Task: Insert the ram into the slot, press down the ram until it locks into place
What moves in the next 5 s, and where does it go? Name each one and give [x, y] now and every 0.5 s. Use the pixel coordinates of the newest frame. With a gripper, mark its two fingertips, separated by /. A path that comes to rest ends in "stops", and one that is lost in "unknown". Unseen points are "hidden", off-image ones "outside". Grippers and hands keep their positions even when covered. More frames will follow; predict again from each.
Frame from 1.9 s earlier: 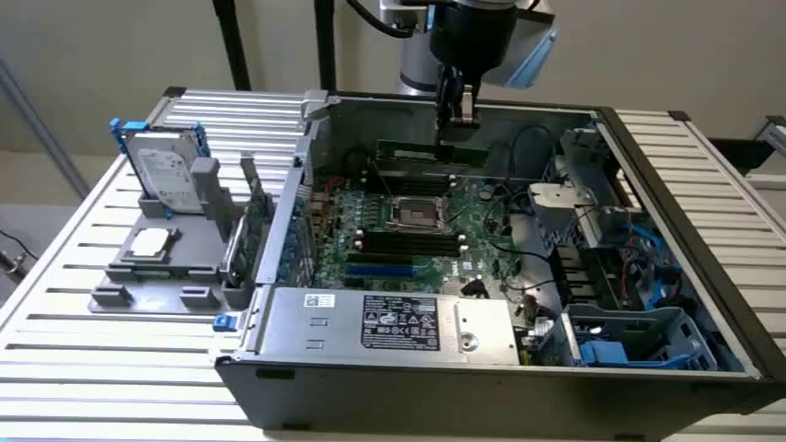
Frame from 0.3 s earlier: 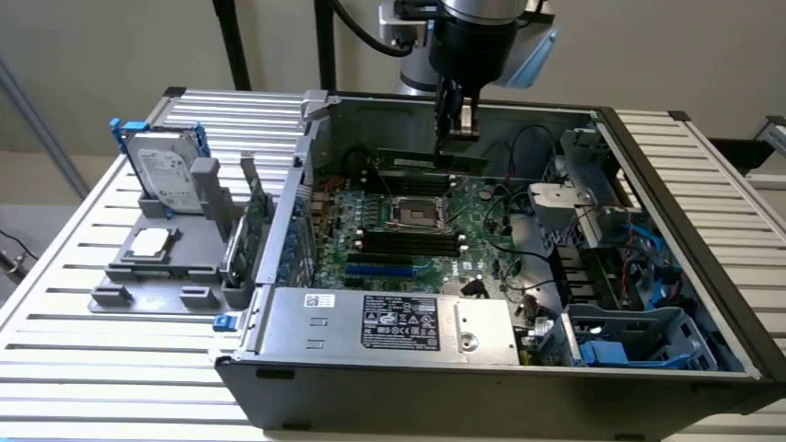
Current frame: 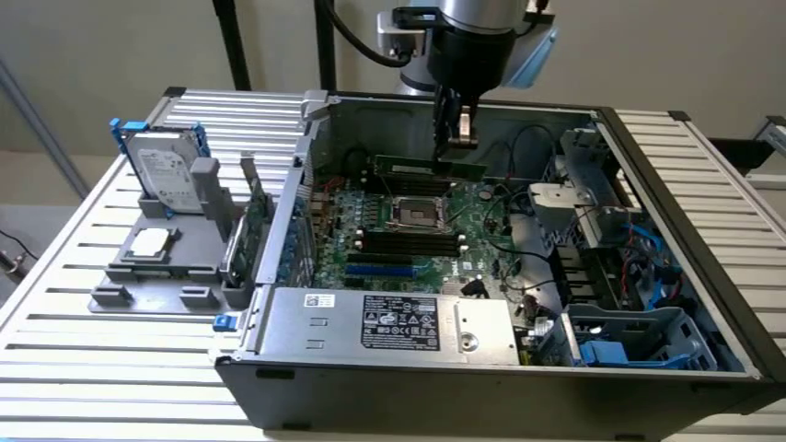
green RAM stick: [429, 168] [424, 174] [421, 179] [420, 181] [419, 186] [418, 193] [416, 199] [415, 205] [414, 210] [414, 216] [413, 221]
gripper: [440, 161]/[441, 163] [434, 168]/[435, 170] [430, 171]/[430, 173] [429, 174]/[430, 176] [430, 178]/[430, 180] [428, 185]/[429, 187] [425, 191]/[425, 193] [424, 196]/[424, 198] [423, 201]/[424, 203] [422, 206]/[422, 208] [421, 212]/[421, 214]

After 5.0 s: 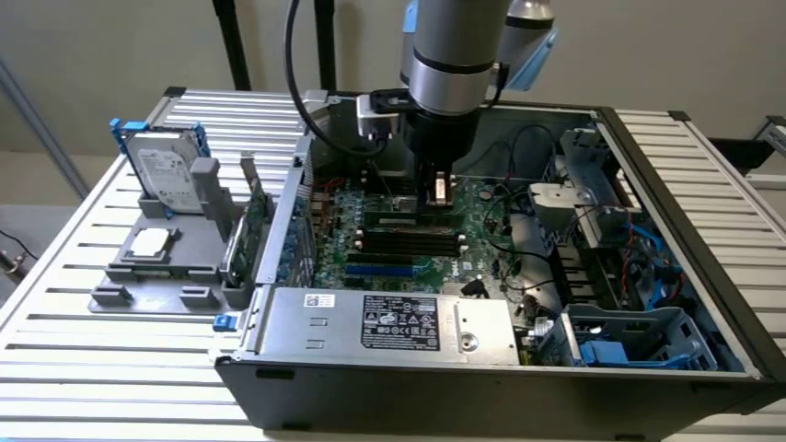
green RAM stick: [413, 221] [413, 225] [413, 230] [413, 232] stops
gripper: [421, 212]/[421, 214] [421, 217]/[421, 219] [420, 222]/[420, 224] [420, 225]/[420, 227] [419, 226]/[420, 228] stops

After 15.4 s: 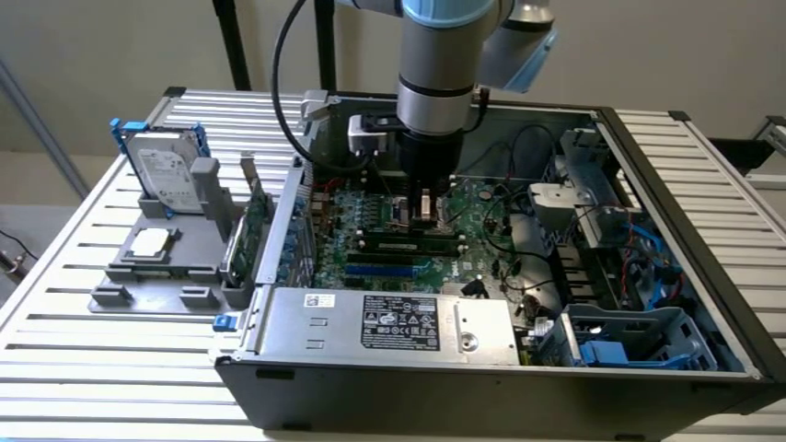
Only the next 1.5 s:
gripper: [412, 232]/[412, 233] [414, 221]/[414, 221] [416, 213]/[416, 213] [416, 213]/[416, 213]

